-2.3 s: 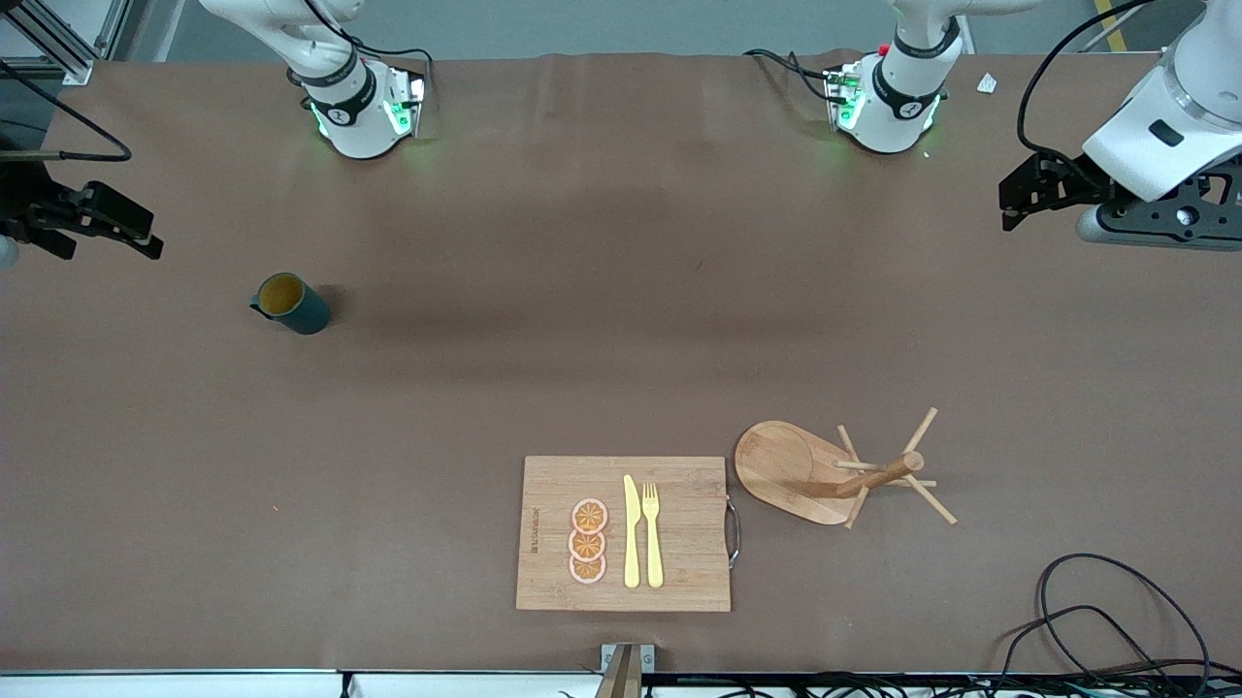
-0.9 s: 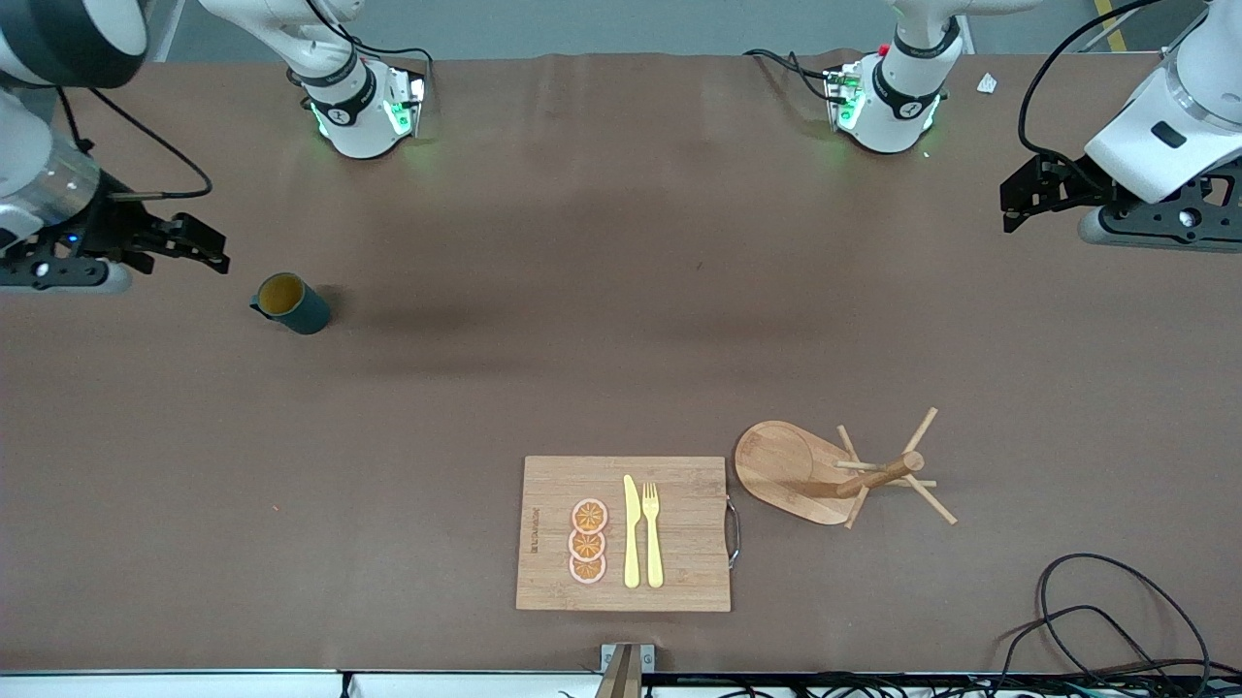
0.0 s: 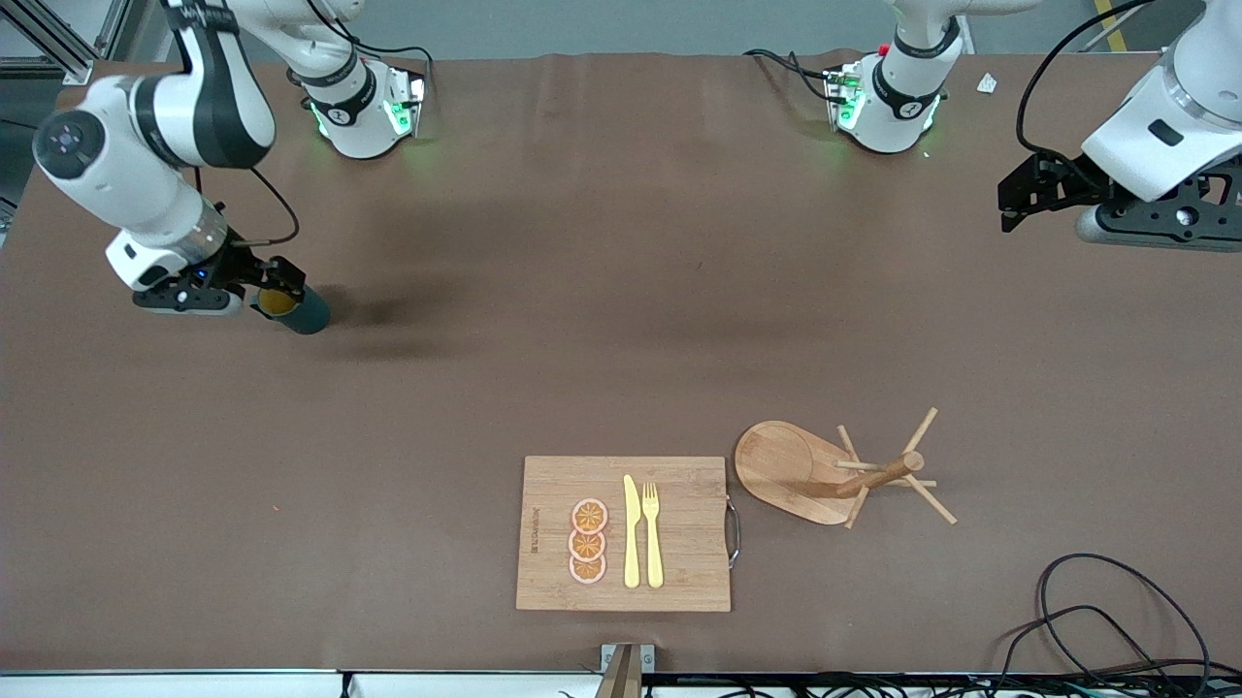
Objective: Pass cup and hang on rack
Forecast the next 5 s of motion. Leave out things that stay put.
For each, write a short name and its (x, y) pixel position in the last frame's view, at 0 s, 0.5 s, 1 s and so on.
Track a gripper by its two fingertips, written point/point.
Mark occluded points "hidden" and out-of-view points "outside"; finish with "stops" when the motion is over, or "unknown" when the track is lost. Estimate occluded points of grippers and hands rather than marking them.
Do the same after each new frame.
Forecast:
dark teal cup: (293, 304) (293, 304) (293, 304) (293, 304) (293, 304) (293, 304) (299, 301) (333, 290) (415, 273) (536, 273) (624, 264)
robot's right gripper: (243, 295)/(298, 297) (273, 308)/(323, 309) (275, 304)/(325, 306) (283, 297)/(332, 299) (285, 299)/(331, 302) (296, 302)/(317, 304) (307, 301)/(309, 301) (330, 289)/(332, 290) (437, 268)/(439, 270) (547, 287)/(549, 289) (632, 271)/(633, 274)

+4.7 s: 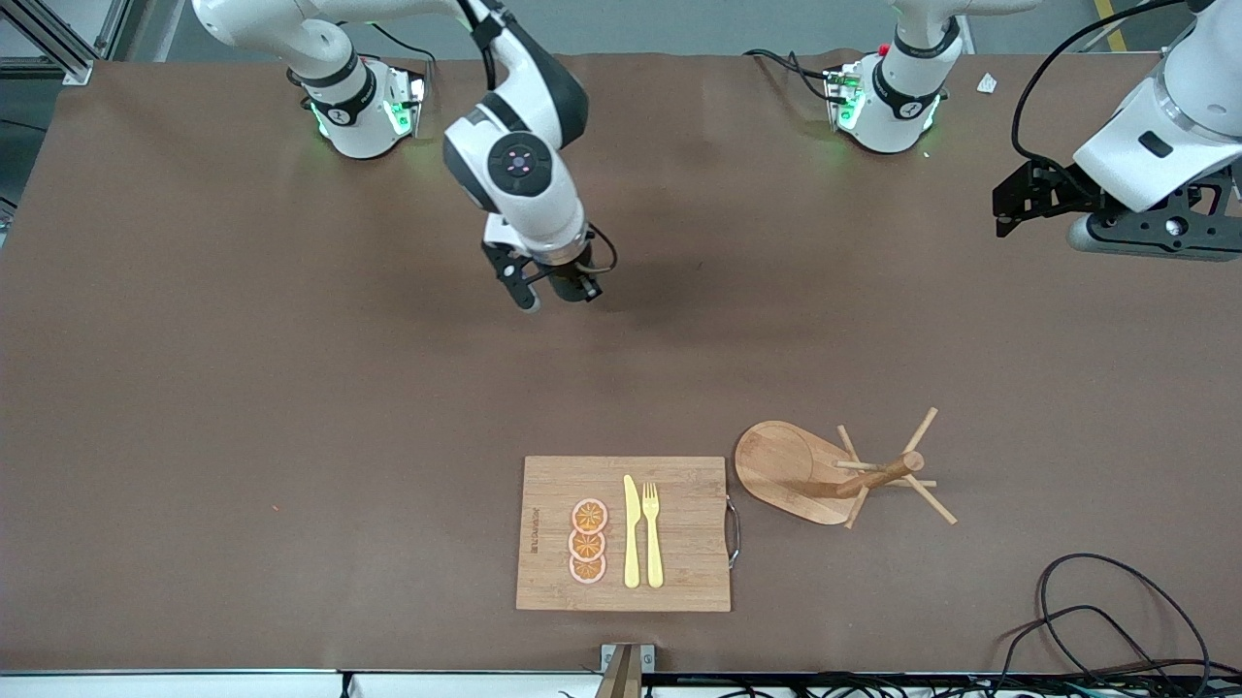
dark teal cup: (571, 273) (666, 256) stops
robot's left gripper: (1002, 231)/(1089, 239) (1004, 230)/(1092, 238) (997, 228)/(1085, 237) (994, 232)/(1082, 241) (981, 225)/(1070, 237) (970, 228)/(1058, 242) (922, 218)/(1008, 232) (763, 197)/(840, 198) (653, 218)/(711, 195) (625, 225)/(667, 191) (634, 244)/(671, 214)
robot's right gripper: (582, 282)/(584, 284) (672, 266)/(673, 268) (678, 276)/(679, 279) (678, 272)/(683, 283) (678, 247)/(699, 287) (579, 213)/(618, 257) (358, 183)/(420, 212) (210, 226)/(282, 236) (139, 241)/(215, 244) (102, 249)/(181, 249) (110, 251)/(190, 250)

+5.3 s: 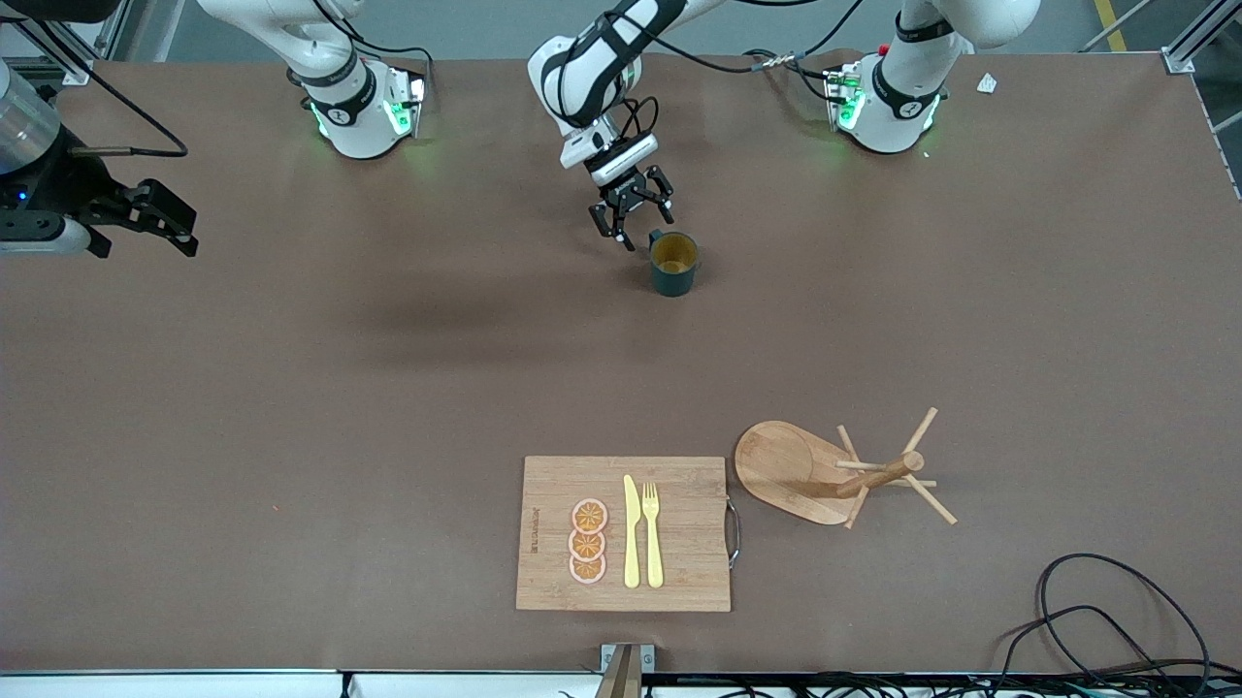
dark teal cup: (671, 264) (671, 264) (671, 264) (670, 267) (671, 268) (666, 269) (679, 282) (707, 318) (737, 371) (757, 407) (772, 436)
robot's left gripper: (633, 249)/(669, 223) (637, 253)/(665, 234) (636, 254)/(657, 240) (638, 259)/(655, 247) (643, 259)/(654, 251) (639, 262)/(647, 255) (639, 270)/(646, 260) (674, 304)/(682, 293) (726, 368)/(731, 355) (759, 412)/(760, 396) (780, 444)/(780, 428)
robot's right gripper: (111, 251)/(191, 250) (113, 250)/(192, 248) (93, 245)/(172, 246) (95, 246)/(172, 244) (88, 246)/(165, 244) (76, 244)/(153, 243) (79, 245)/(156, 243) (81, 245)/(158, 243) stops

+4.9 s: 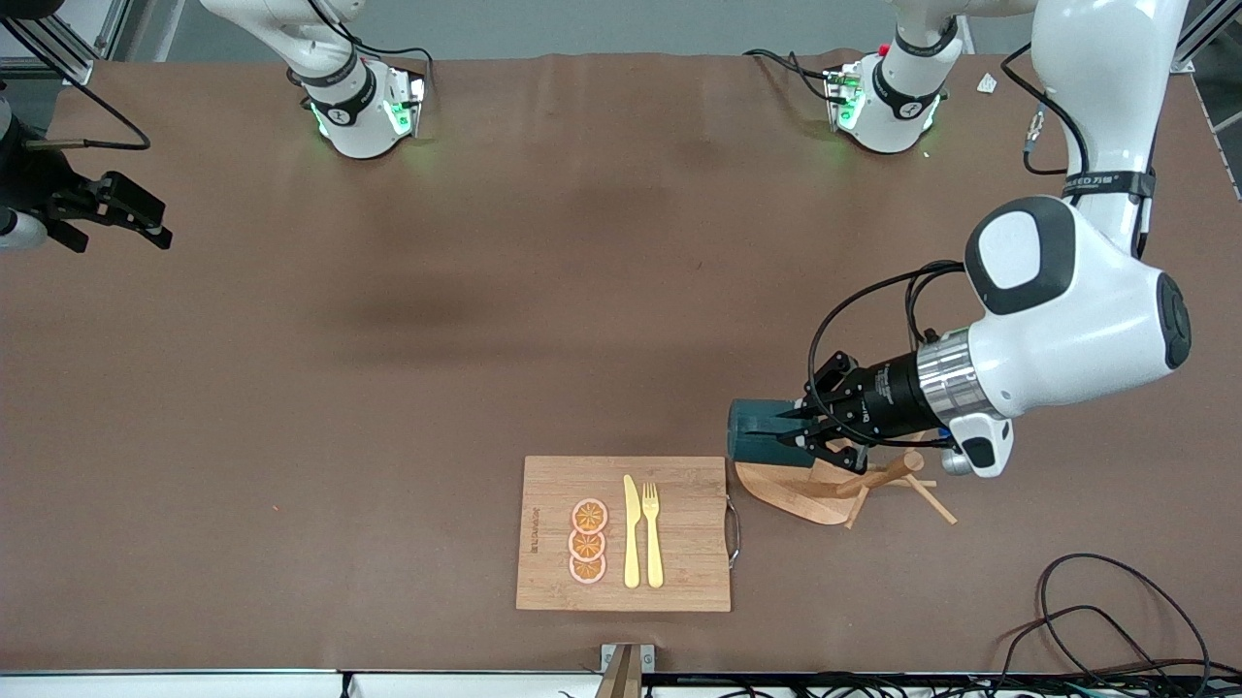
dark teal cup: (772, 432) (791, 451) (812, 463) (830, 472) stops
robot's left gripper: (779, 440)/(779, 424) (797, 457)/(796, 442) (841, 478)/(839, 463) (848, 484)/(847, 469) (861, 488)/(859, 473) (865, 502)/(860, 462) (871, 483)/(872, 416) (885, 386)/(938, 354) (1004, 293)/(1091, 290) (1028, 207)/(1118, 211) (1040, 190)/(1128, 194)

